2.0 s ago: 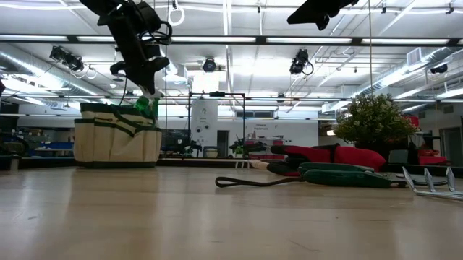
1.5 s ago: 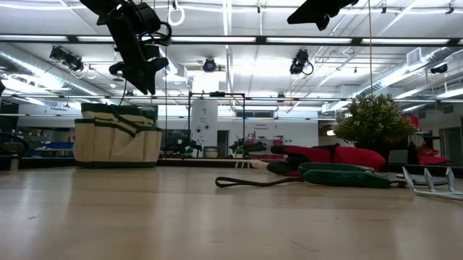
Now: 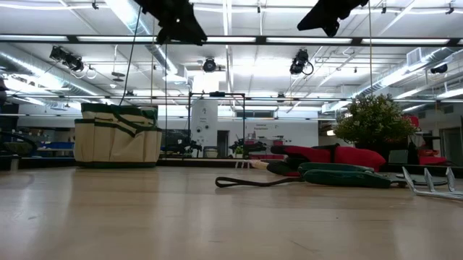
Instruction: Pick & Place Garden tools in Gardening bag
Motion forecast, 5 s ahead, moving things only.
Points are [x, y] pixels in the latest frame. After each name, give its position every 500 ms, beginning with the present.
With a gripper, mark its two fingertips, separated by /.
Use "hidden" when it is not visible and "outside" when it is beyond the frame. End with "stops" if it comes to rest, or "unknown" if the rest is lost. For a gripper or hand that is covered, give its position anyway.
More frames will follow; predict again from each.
robot's left gripper: [202, 44]/[206, 40] [205, 40]/[209, 35] [206, 39]/[209, 34] [206, 38]/[210, 33] stops
robot's right gripper: [298, 28]/[298, 29] [294, 14]/[294, 15] outside outside [321, 16]/[321, 17] [320, 19]/[320, 23] [318, 21]/[321, 30] [312, 32]/[315, 42] [309, 58]/[312, 65] [311, 98]/[313, 101] [314, 126]/[314, 127]

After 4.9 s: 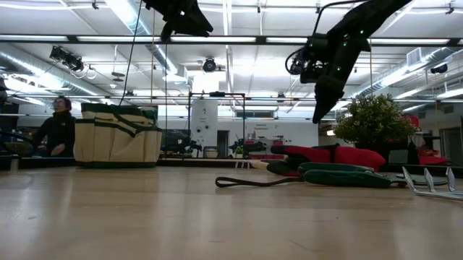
robot's right gripper: [314, 121]/[314, 123] [317, 136]/[316, 136] [319, 151]/[317, 151] [320, 164]/[317, 163] [326, 166]/[324, 165] [327, 166]/[324, 165] [330, 171]/[328, 170] [327, 171]/[325, 170] stops

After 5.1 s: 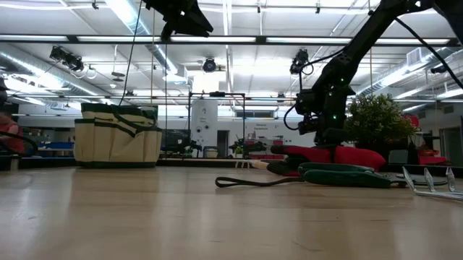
small trowel with wooden handle: hidden [302, 139] [287, 97] [272, 58] [259, 27] [255, 7] [255, 7] stops
robot's left gripper: [208, 36]/[212, 31] [208, 35]/[212, 30] [213, 25]/[217, 19] [215, 22]/[219, 16] [218, 18]/[220, 13] [221, 9]/[222, 8] outside/[223, 4] outside outside/[229, 1] outside/[250, 16] [259, 1]/[255, 22]
robot's right gripper: [326, 170]/[325, 170] [318, 144]/[318, 144] [305, 109]/[305, 110] [278, 60]/[278, 63] [263, 33]/[263, 38] [256, 4]/[256, 10] [257, 0]/[257, 6] outside/[258, 5] stops

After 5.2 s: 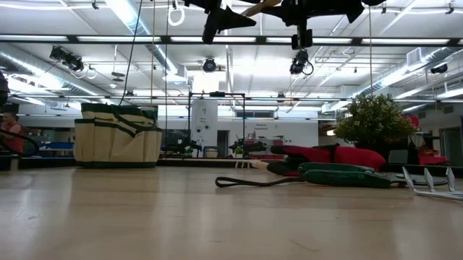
robot's left gripper: [259, 1]/[255, 22] [259, 1]/[256, 19] [260, 3]/[258, 19] [261, 7]/[259, 22] [261, 11]/[259, 19] stops
robot's right gripper: outside/[261, 7] outside/[261, 8] [261, 1]/[262, 9] [261, 3]/[262, 11] [262, 3]/[262, 11] [262, 3]/[262, 11] outside/[263, 20] outside/[268, 21] [282, 2]/[283, 20] outside/[289, 5] [289, 1]/[289, 2]

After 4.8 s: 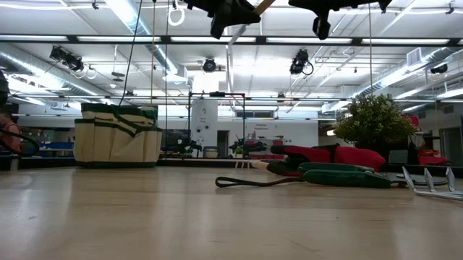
small trowel with wooden handle: [252, 17] [251, 19] [244, 14] [221, 10] [195, 18] [184, 29] [168, 41] [143, 46] [129, 60] [118, 75] [113, 85]
robot's left gripper: [258, 14]/[259, 18] [260, 13]/[262, 14] [255, 5]/[257, 4] [227, 9]/[229, 7] [200, 12]/[202, 10] [189, 31]/[191, 29] [173, 47]/[176, 45] [149, 47]/[152, 45] [129, 58]/[133, 57] [119, 76]/[124, 76] [113, 89]/[118, 89]

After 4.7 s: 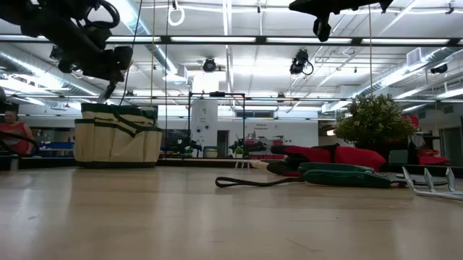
small trowel with wooden handle: [114, 82] [113, 87] [112, 92] hidden hidden hidden hidden hidden hidden hidden hidden
robot's left gripper: [118, 80]/[123, 80] [113, 91]/[118, 91] [114, 93]/[121, 92] [114, 92]/[124, 91] [136, 81]/[144, 76] [152, 61]/[158, 55] [174, 58]/[180, 52] [188, 53]/[193, 48] stops
robot's right gripper: [289, 7]/[289, 7] [289, 7]/[289, 7] [289, 7]/[289, 7] [289, 7]/[289, 7] [289, 7]/[289, 7] [288, 11]/[288, 11] [288, 10]/[288, 14] [288, 11]/[288, 16] [286, 16]/[288, 29] [276, 24]/[279, 41] [274, 20]/[278, 38]

